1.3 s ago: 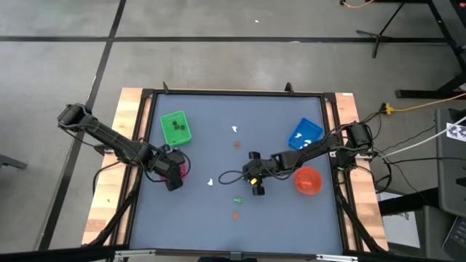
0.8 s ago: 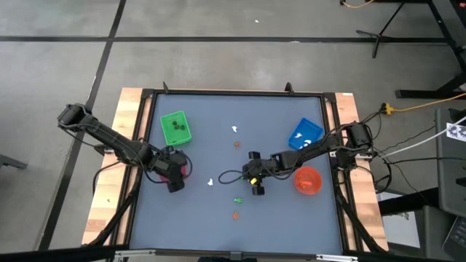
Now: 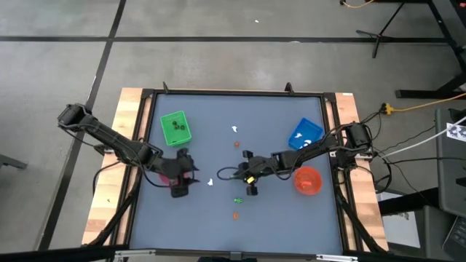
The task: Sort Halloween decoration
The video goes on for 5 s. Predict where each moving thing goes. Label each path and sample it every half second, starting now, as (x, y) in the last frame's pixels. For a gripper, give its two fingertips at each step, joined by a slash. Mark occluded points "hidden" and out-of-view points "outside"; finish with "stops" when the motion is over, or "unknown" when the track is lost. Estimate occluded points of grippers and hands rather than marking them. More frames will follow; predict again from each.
robot's left gripper: (199, 172)/(199, 181) (210, 169)/(208, 180) (213, 165)/(211, 176) (215, 160)/(214, 172) (216, 159)/(215, 170) (217, 156)/(216, 167) (220, 159)/(219, 170) (220, 159)/(220, 170) (219, 159)/(219, 170) (219, 161)/(219, 168) (219, 163)/(219, 166)
robot's right gripper: (234, 178)/(234, 175) (224, 175)/(224, 173) (219, 172)/(219, 169) (218, 168)/(218, 165) stops

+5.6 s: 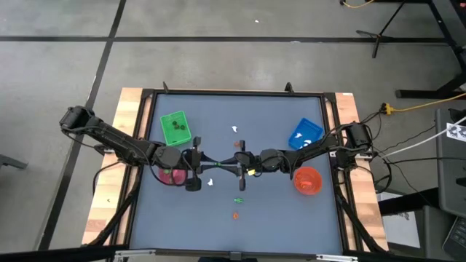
small green figurine: (218, 164) hidden hidden hidden hidden (180, 178) hidden hidden hidden hidden hidden
robot's left gripper: (219, 163)/(219, 165) (219, 163)/(219, 165) (207, 163)/(207, 164) (175, 167)/(175, 168) (173, 165)/(174, 168) (173, 163)/(174, 170) (181, 165)/(183, 173) (203, 167)/(204, 175) (210, 181)/(209, 190) (212, 180)/(211, 189) (212, 179)/(212, 187)
robot's right gripper: (219, 166)/(219, 163) (219, 169)/(219, 162) (223, 176)/(223, 166) (229, 179)/(228, 169) stops

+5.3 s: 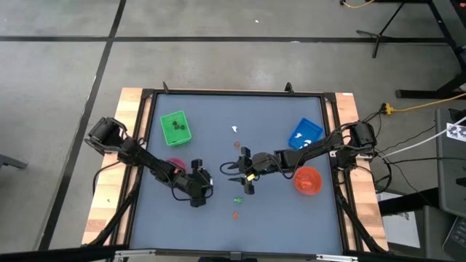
small white ghost: (210, 182) (210, 182) (210, 182) (210, 182) (210, 182) hidden hidden (201, 180) stops
robot's left gripper: (212, 178)/(213, 186) (212, 179)/(212, 186) (212, 179)/(212, 185) (212, 179)/(213, 185) (212, 180)/(213, 185) (214, 175)/(214, 180) (214, 173)/(215, 178) (204, 178)/(204, 184) stops

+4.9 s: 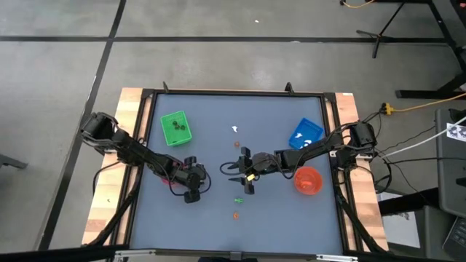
robot's left gripper: (202, 180)/(203, 183) (202, 181)/(202, 183) (203, 181)/(203, 183) (207, 181)/(207, 183) (221, 175)/(221, 177) (244, 153)/(244, 155) (265, 138)/(265, 140) (291, 126)/(292, 129) (301, 129)/(302, 131) (299, 135)/(299, 137) (298, 134)/(298, 136)
robot's right gripper: (229, 179)/(228, 169) (229, 179)/(228, 169) (229, 179)/(228, 169) (229, 179)/(228, 169) (236, 175)/(236, 164) (253, 162)/(252, 150) (268, 149)/(267, 137) stops

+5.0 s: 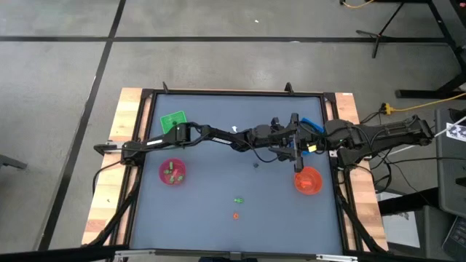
robot's left gripper: (298, 135)/(298, 137) (296, 133)/(298, 138) (297, 131)/(299, 137) (288, 131)/(289, 138) (266, 147)/(265, 153) (257, 157)/(256, 163) (257, 158)/(255, 164) (260, 166)/(259, 172) stops

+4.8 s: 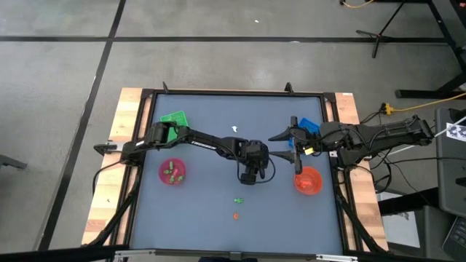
robot's left gripper: (261, 164)/(260, 170) (259, 165)/(258, 171) (258, 166)/(258, 170) (258, 166)/(258, 170) (253, 163)/(252, 166) (222, 153)/(222, 157) (198, 140)/(198, 144) (175, 132)/(175, 135) (171, 131)/(172, 137) (171, 129)/(172, 137) (178, 123)/(180, 131)
robot's right gripper: (269, 153)/(269, 140) (269, 153)/(269, 141) (269, 153)/(269, 141) (269, 153)/(269, 141) (269, 153)/(269, 141) (269, 153)/(269, 141) (267, 154)/(267, 142) (263, 156)/(263, 144) (260, 159)/(260, 147) (259, 158)/(259, 146) (248, 153)/(250, 142)

